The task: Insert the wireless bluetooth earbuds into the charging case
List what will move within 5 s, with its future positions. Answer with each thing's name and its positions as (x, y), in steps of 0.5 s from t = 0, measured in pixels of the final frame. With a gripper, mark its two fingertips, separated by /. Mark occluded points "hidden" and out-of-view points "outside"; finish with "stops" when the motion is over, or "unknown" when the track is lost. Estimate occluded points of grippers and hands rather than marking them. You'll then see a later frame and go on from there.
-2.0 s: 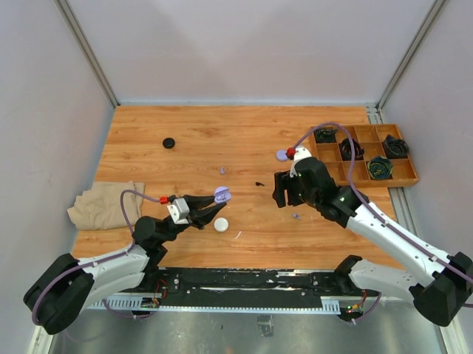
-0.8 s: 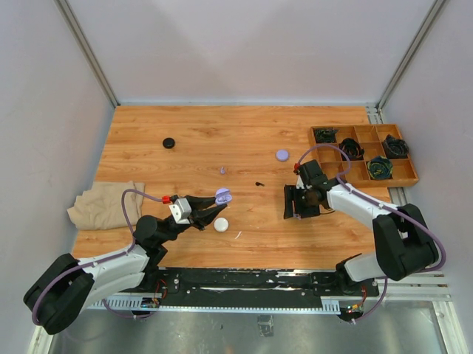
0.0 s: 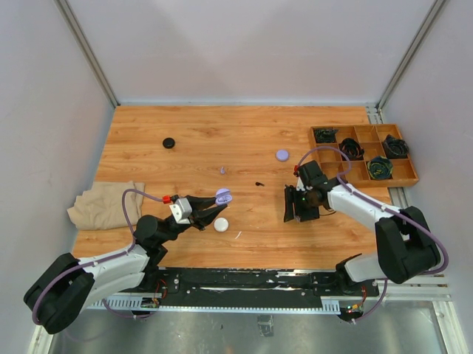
robot's right gripper: (285, 220)/(300, 220) (292, 209)/(303, 207) (291, 215)/(299, 211) (292, 217)/(298, 214) (292, 214)/(295, 212) (277, 199)/(280, 196) (256, 186)/(260, 184) (239, 187)/(242, 184) (223, 191)/(226, 188) stops

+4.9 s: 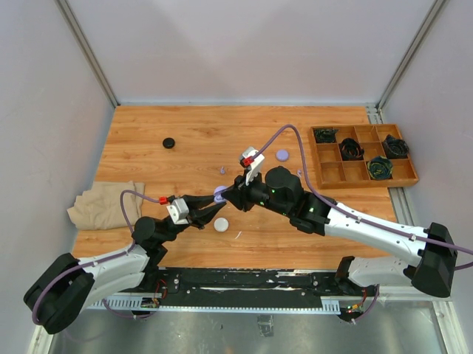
purple charging case: (222, 194) (222, 194) (222, 195) (224, 198) (226, 200) (226, 202) (227, 199) (225, 194) (215, 199) (205, 212) hidden
robot's left gripper: (222, 196)/(226, 201) (222, 195)/(225, 201) (222, 196)/(225, 201) (225, 199)/(227, 205) (226, 202)/(229, 208) (226, 202)/(229, 208) (226, 199)/(229, 204) (228, 192)/(232, 196) (213, 201)/(218, 201) (202, 218)/(207, 217) (204, 226)/(211, 224)
robot's right gripper: (222, 193)/(225, 190) (221, 195)/(227, 189) (226, 197)/(242, 179) (234, 214)/(240, 186) (228, 220)/(227, 191) (229, 224)/(227, 195) (234, 218)/(235, 188) (250, 207)/(264, 182) (261, 205)/(281, 185) (268, 204)/(290, 187) (272, 200)/(295, 184)

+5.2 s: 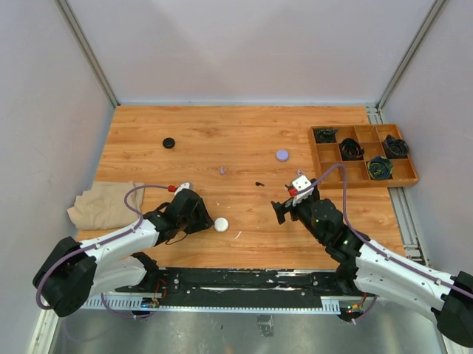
robot's left gripper: (203, 225)/(213, 222) (189, 224)/(212, 216) (180, 197)/(205, 190) (164, 166)/(188, 157) (158, 152)/(179, 142) (161, 135)/(182, 133) (165, 139)/(185, 138) (167, 150)/(186, 147) (162, 151)/(181, 146) (164, 147)/(179, 143) (168, 150)/(180, 146)

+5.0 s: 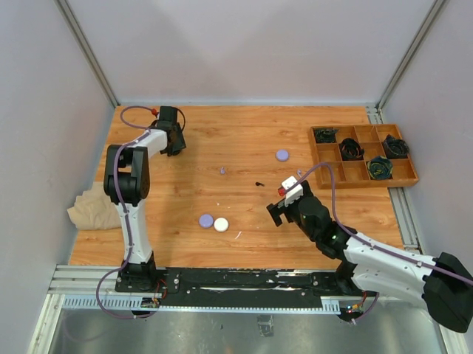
black charging case: (174, 149) hidden hidden hidden (231, 187) (233, 188) (236, 188) (237, 189) (242, 188) (249, 187) (253, 191)
robot's left gripper: (169, 151)/(180, 147) (183, 155)/(196, 153) (204, 170)/(217, 170) (218, 180)/(232, 183) (226, 182)/(239, 189) (231, 182)/(242, 193) (235, 180)/(245, 193) (237, 180)/(247, 194) (235, 179)/(249, 199) (235, 182)/(248, 202) (242, 190)/(248, 207)
robot's right gripper: (271, 204)/(293, 189) (270, 195)/(294, 181) (273, 200)/(297, 186) (272, 199)/(296, 186) (260, 188)/(283, 172) (249, 183)/(265, 169) (242, 187)/(251, 178) (237, 190)/(242, 185) (238, 189)/(241, 186) (251, 184)/(253, 180) (257, 194)/(257, 188)

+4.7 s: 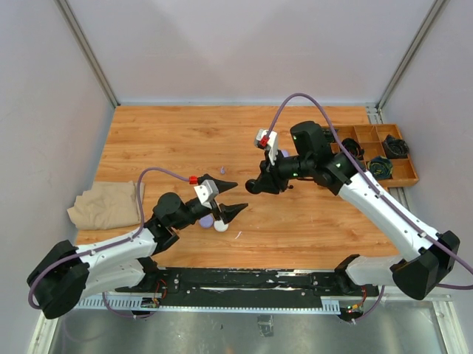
black charging case: (252, 187) (253, 195) (252, 199) (251, 198) (250, 198) (249, 199) (249, 199) (247, 198) (241, 197) (235, 198) (234, 202)
robot's left gripper: (237, 184)/(248, 203) (245, 192)/(249, 209) (249, 195)/(251, 208) (249, 197)/(251, 207) (250, 198)/(251, 208) (250, 199)/(251, 207) (251, 200)/(251, 206) (250, 198)/(251, 204) (240, 194)/(242, 200) (234, 198)/(236, 203) (233, 201)/(236, 207)
robot's right gripper: (254, 188)/(255, 183) (256, 197)/(256, 191) (255, 201)/(255, 195) (254, 200)/(253, 195) (253, 201)/(253, 195) (251, 203)/(250, 198) (251, 203)/(250, 197) (250, 202)/(249, 189) (249, 203)/(251, 176) (238, 199)/(243, 169) (232, 205)/(235, 173)

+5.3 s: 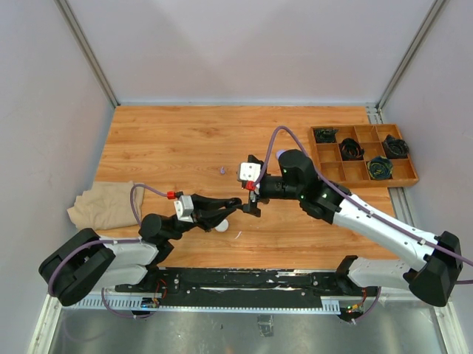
robot's right gripper: (233, 206)/(236, 174) (235, 203)/(239, 172) (237, 198)/(244, 166) (245, 198)/(254, 168) (261, 190)/(275, 167) (257, 185)/(270, 166) (251, 186)/(263, 168) (252, 189)/(264, 171) (260, 177)/(275, 157) (276, 180)/(299, 170) (267, 185)/(284, 178)

